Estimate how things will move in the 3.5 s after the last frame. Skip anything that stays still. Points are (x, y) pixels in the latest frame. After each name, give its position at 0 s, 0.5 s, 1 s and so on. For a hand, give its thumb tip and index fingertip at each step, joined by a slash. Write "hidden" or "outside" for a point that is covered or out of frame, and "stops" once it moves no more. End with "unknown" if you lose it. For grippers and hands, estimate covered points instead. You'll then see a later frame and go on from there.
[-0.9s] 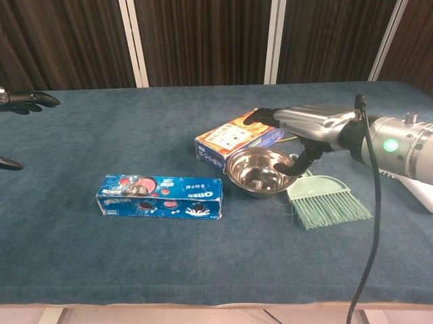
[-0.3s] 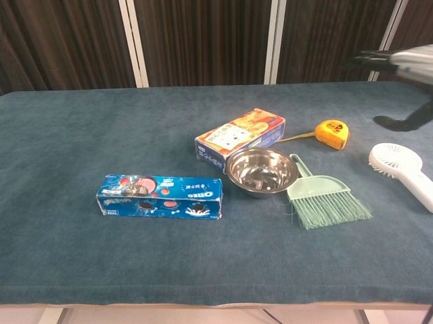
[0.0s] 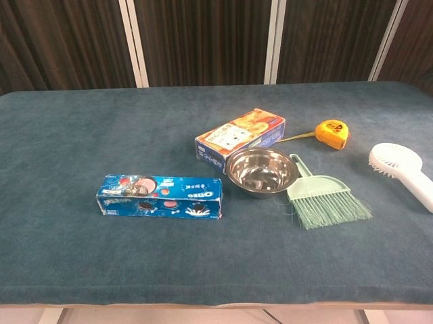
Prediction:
right robot hand: outside (432, 182)/(426, 149) (432, 202)/(423, 172) (432, 205)/(421, 176) (432, 205)/(419, 176) (432, 205)/(418, 176) outside outside

